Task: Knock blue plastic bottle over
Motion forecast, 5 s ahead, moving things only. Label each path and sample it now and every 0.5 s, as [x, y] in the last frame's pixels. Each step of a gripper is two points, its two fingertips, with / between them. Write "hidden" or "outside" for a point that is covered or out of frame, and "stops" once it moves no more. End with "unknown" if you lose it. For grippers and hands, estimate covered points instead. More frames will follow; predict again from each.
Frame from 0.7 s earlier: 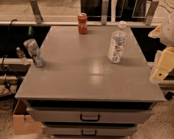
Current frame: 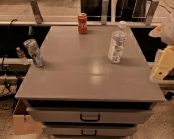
clear plastic bottle with blue-white label: [118, 43] [118, 43] [118, 43] [118, 43] [116, 43] [113, 43] [102, 44] [94, 48] [91, 49] stops
robot gripper: [153, 80]/[150, 34] [149, 71]/[149, 33] [140, 65]/[142, 34] [128, 59]/[132, 34] [118, 56]/[123, 34] [108, 54]/[114, 33] [96, 52]/[102, 31] [91, 54]/[97, 34] [95, 55]/[99, 34] [106, 53]/[109, 31] [124, 47]/[125, 24]

